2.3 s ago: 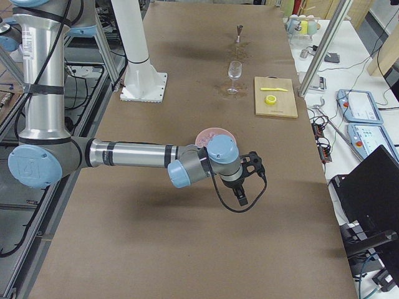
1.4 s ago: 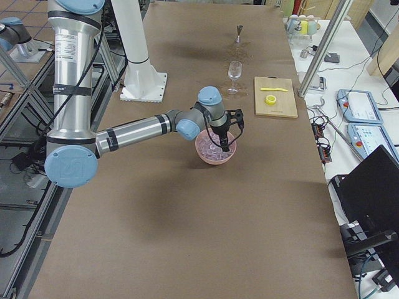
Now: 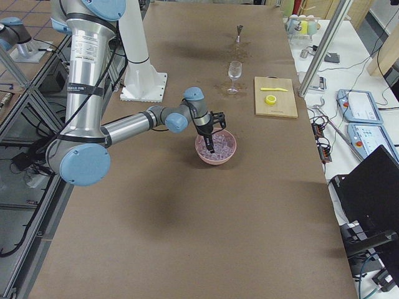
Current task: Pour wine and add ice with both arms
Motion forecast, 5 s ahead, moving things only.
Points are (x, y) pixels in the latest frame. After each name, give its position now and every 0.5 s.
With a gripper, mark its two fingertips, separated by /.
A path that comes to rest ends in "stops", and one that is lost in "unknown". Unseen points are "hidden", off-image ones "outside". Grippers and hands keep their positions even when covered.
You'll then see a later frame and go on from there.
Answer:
clear ice cube: (214, 151) (218, 145) (221, 138) (224, 131) (229, 105) (234, 78) (237, 59) (235, 60) (235, 59) (235, 59) (235, 64)
robot's right gripper: (212, 148)/(213, 154) (212, 148)/(213, 152) (214, 147)/(214, 150) (221, 131)/(222, 134) (232, 92)/(233, 95) (232, 65)/(233, 68) (234, 60)/(235, 63) stops

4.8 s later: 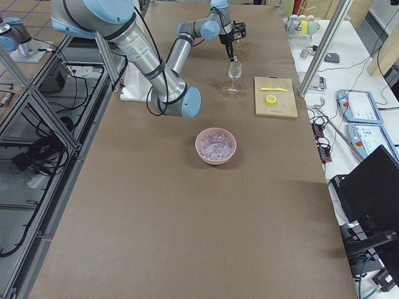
clear ice cube: (235, 59) (235, 70) (234, 75) stops
robot's right gripper: (232, 60)/(232, 63) (231, 55)/(233, 64) (234, 56)/(237, 66) (247, 77)/(251, 89) (250, 107)/(255, 122) (235, 155)/(237, 173) (224, 179)/(224, 199) (220, 187)/(220, 207) (220, 187)/(220, 208) (221, 186)/(221, 206) (221, 184)/(221, 205)

